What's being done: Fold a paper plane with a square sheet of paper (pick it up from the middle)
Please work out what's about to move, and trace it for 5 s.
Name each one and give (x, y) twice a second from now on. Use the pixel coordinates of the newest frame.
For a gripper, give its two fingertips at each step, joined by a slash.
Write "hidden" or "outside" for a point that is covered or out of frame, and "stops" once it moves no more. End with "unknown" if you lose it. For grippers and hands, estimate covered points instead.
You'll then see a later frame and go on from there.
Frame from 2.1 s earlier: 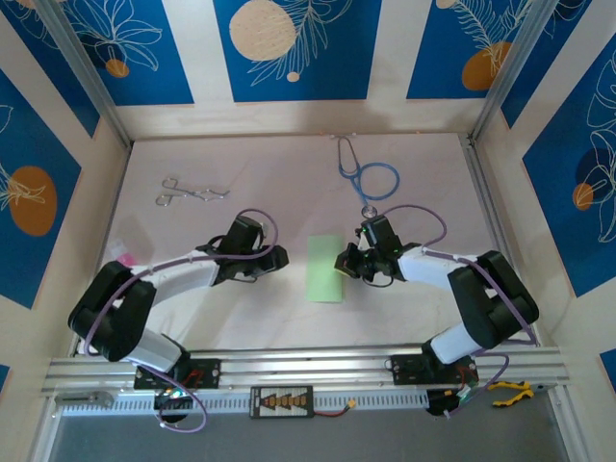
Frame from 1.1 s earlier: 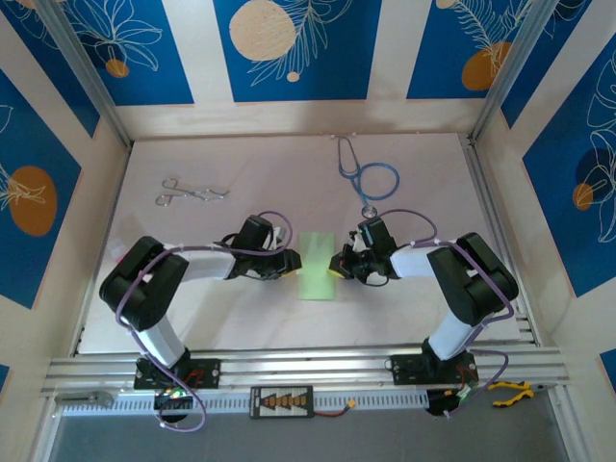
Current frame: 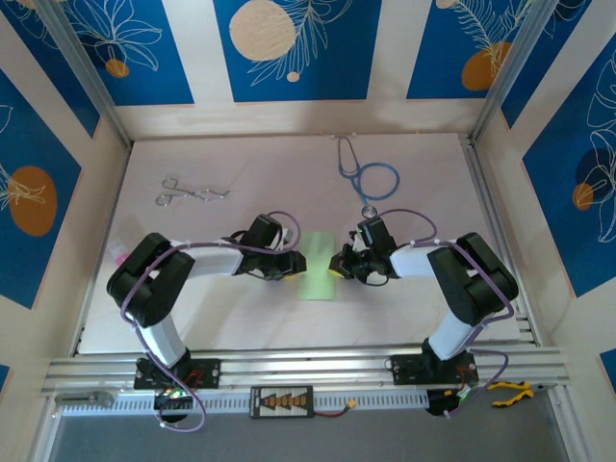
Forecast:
robot's right gripper: (330, 269)/(330, 269) (330, 269)/(330, 269) (330, 269)/(330, 269) (330, 269)/(330, 269) (329, 267)/(331, 269) (326, 252)/(336, 254) (307, 285)/(317, 275) (305, 294)/(313, 280) (305, 289)/(312, 277) (307, 283)/(310, 279) (308, 282)/(311, 278)

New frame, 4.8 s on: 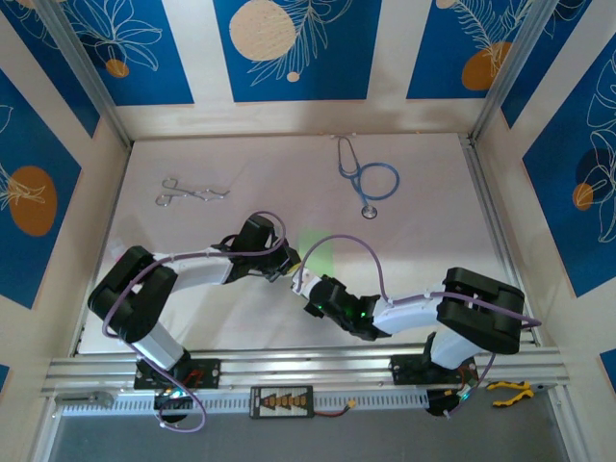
robot's left gripper: (301, 263)/(301, 263) (300, 263)/(300, 263) (300, 263)/(300, 263) (300, 263)/(300, 263) (300, 264)/(300, 263) (300, 264)/(300, 264) (286, 252)/(293, 247) (309, 240)/(311, 239) (307, 256)/(307, 256) stops

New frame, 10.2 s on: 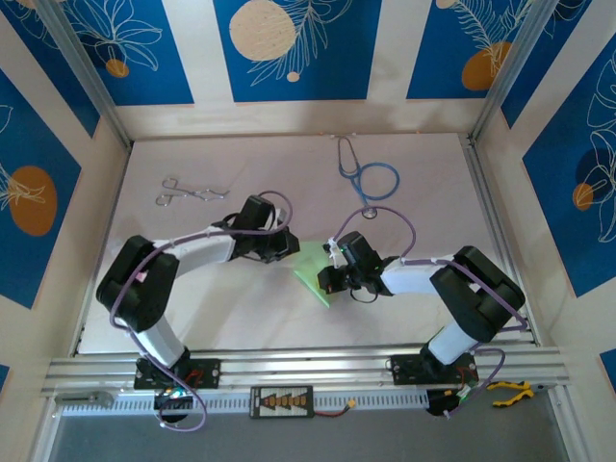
robot's left gripper: (298, 252)/(300, 251) (310, 279)/(310, 279) stops
robot's right gripper: (320, 280)/(321, 280) (321, 279)/(322, 279) (321, 279)/(322, 279) (321, 279)/(321, 279) (325, 264)/(332, 264) (316, 287)/(316, 287) (316, 291)/(316, 291) (320, 296)/(321, 296) (330, 304)/(330, 304) (323, 286)/(323, 286) (318, 290)/(318, 290)

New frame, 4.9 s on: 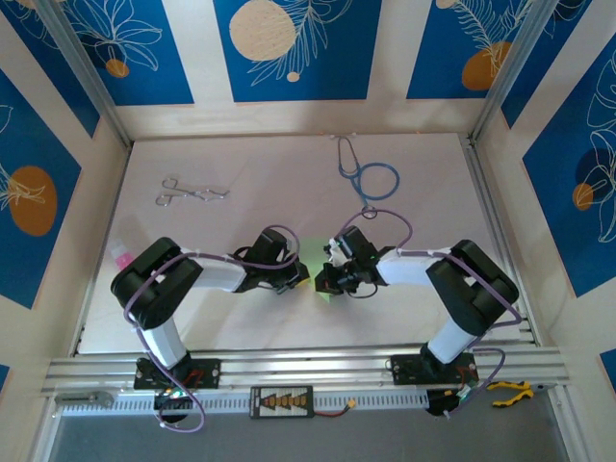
robot's left gripper: (308, 278)/(309, 278) (312, 272)/(312, 272) (305, 271)/(305, 271) (292, 261)/(292, 261) (307, 270)/(307, 270) (305, 271)/(305, 270) (304, 270)/(304, 270) (304, 270)/(304, 270) (302, 276)/(304, 274) (289, 267)/(294, 263) (285, 269)/(291, 264)
robot's right gripper: (316, 288)/(317, 288) (321, 290)/(321, 290) (320, 290)/(321, 290) (320, 290)/(320, 290) (320, 290)/(320, 290) (307, 277)/(307, 277) (314, 285)/(314, 285) (338, 298)/(338, 298) (331, 269)/(339, 270) (325, 272)/(331, 273) (324, 272)/(327, 272)

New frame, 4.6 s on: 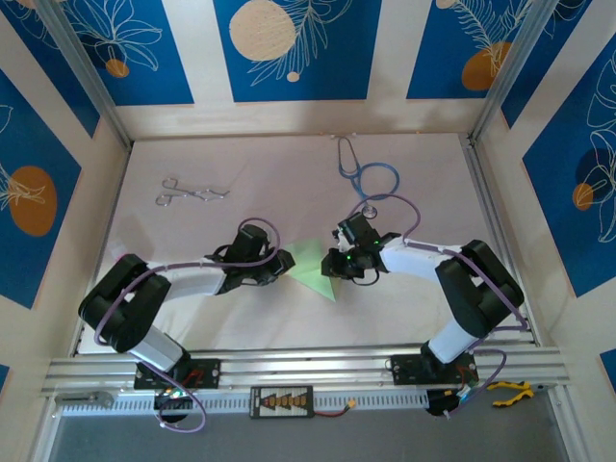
light green paper sheet: (308, 265) (308, 264) (307, 263) (307, 262) (308, 261) (308, 261) (309, 261) (309, 260) (310, 261) (302, 260) (297, 259)
robot's left gripper: (288, 267)/(293, 263) (285, 268)/(290, 264) (283, 268)/(288, 263) (281, 269)/(289, 262) (287, 267)/(294, 261) (289, 263)/(295, 257) (289, 262)/(295, 255) (291, 261)/(296, 254) (294, 257)/(295, 256) (287, 254)/(287, 254) (282, 254)/(282, 254)
robot's right gripper: (325, 272)/(329, 272) (323, 272)/(326, 272) (321, 272)/(321, 272) (320, 264)/(320, 264) (318, 262)/(318, 262) (319, 265)/(320, 265) (319, 262)/(319, 262) (318, 261)/(318, 261) (320, 263)/(320, 263) (332, 266)/(336, 267) (302, 281)/(309, 277)

